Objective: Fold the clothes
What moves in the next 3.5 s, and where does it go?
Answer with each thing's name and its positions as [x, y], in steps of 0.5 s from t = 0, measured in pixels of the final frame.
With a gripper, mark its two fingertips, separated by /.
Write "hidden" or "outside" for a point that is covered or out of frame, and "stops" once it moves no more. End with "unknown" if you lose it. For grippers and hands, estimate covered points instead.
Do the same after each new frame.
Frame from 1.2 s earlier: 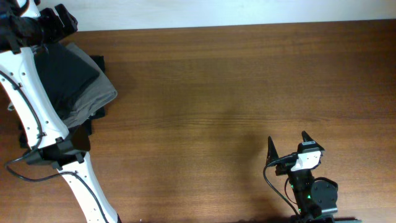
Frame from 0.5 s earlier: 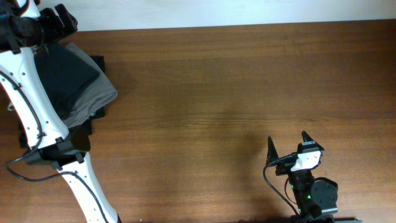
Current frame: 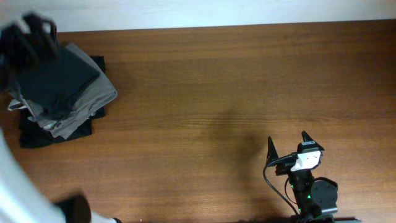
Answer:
robot's left gripper: [11, 53]/[52, 33] [49, 126]/[85, 108] [78, 134]/[108, 124] [88, 145]/[116, 135] [93, 145]/[125, 140] [95, 144]/[129, 141] stops

